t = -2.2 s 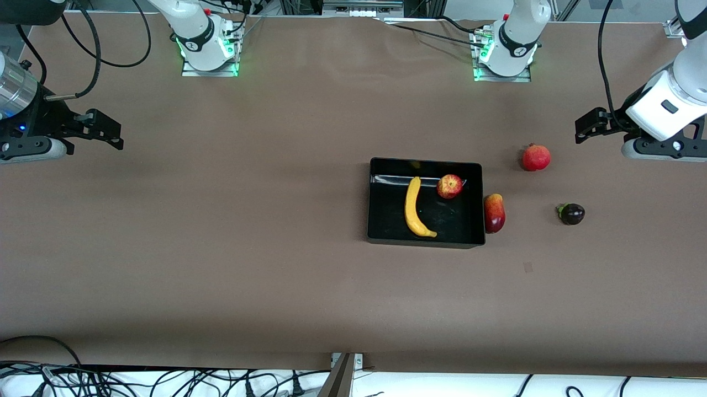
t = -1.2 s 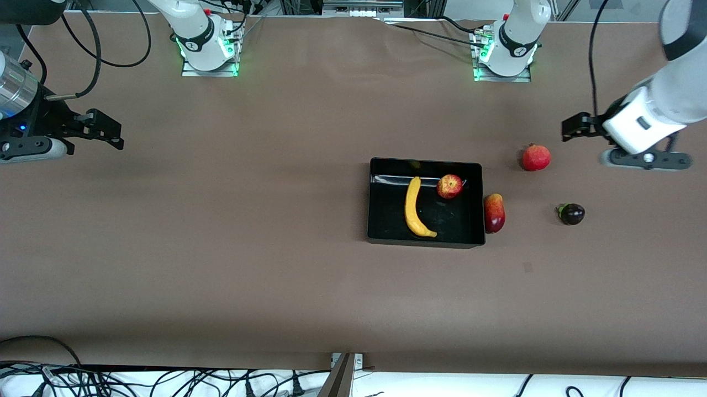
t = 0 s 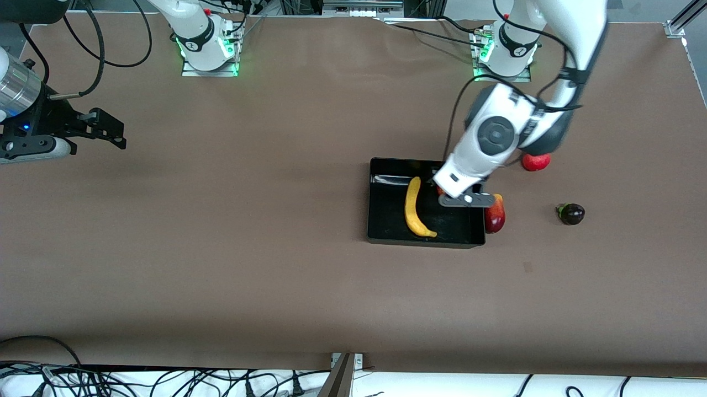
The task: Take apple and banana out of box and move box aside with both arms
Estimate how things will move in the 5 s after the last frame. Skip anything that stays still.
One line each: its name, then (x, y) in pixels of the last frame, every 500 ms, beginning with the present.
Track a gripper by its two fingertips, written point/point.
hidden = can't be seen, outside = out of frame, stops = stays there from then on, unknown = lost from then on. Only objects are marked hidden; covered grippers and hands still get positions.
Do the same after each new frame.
red-yellow apple: (450, 186) (450, 186) (451, 185) (456, 183) hidden hidden (508, 172) stops
robot's left gripper: (434, 182)/(465, 182) (435, 187)/(465, 188) (435, 186)/(458, 187) (449, 187)/(473, 186) (500, 181)/(525, 185) (491, 172)/(512, 178) (497, 169)/(521, 176) (497, 167)/(528, 175) (429, 155)/(463, 160) (400, 183)/(430, 185) (392, 197)/(421, 199)

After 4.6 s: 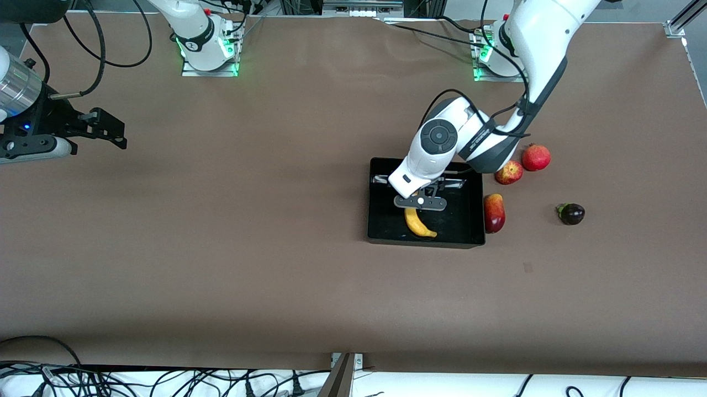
yellow banana: (416, 208) (416, 208) (414, 207) (436, 215) (477, 228) (522, 233) (529, 231) stops
robot's left gripper: (397, 187)/(427, 189) (391, 198)/(419, 200) (394, 201)/(409, 202) (405, 210)/(416, 210) (458, 213)/(471, 214) (521, 221)/(532, 225) (516, 219)/(537, 227) (522, 182)/(561, 188) (551, 170)/(593, 170) (569, 156)/(611, 154) (566, 155)/(607, 152)

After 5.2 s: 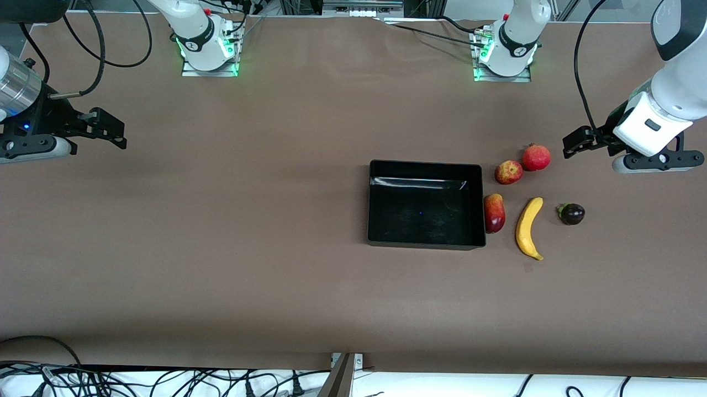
black box: (426, 205) (426, 205) (426, 205) (426, 205) (416, 211) (402, 220) (345, 226) (281, 223) (235, 214) (190, 206) (188, 205)
robot's right gripper: (77, 150)/(122, 145) (99, 160)/(142, 154) (202, 174)/(239, 165) (331, 179)/(363, 178) (353, 191)/(377, 192) (362, 197)/(364, 197) (289, 218)/(291, 218) (190, 211)/(192, 211) (154, 204)/(155, 204) (137, 199)/(141, 199) (113, 212)/(141, 207)

